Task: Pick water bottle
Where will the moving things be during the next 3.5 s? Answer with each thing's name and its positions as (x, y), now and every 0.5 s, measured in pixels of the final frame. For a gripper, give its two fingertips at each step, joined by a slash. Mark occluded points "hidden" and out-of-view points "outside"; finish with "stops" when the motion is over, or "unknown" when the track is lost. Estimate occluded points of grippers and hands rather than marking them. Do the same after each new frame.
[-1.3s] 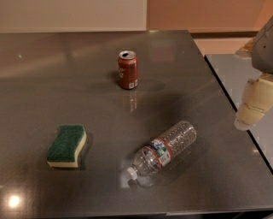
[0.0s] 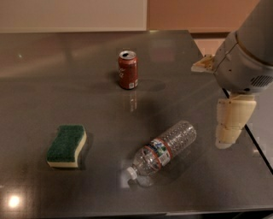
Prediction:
clear plastic water bottle: (163, 149) (163, 149) (163, 149) (163, 149) (163, 149) (163, 149) (167, 142) (177, 119)
robot gripper: (192, 68)/(222, 146) (172, 87)/(210, 163) (157, 103)/(200, 176) (149, 116)/(191, 182) (150, 126)/(182, 174) (152, 136)/(173, 167) (157, 130)/(173, 156) (166, 108)/(183, 134)

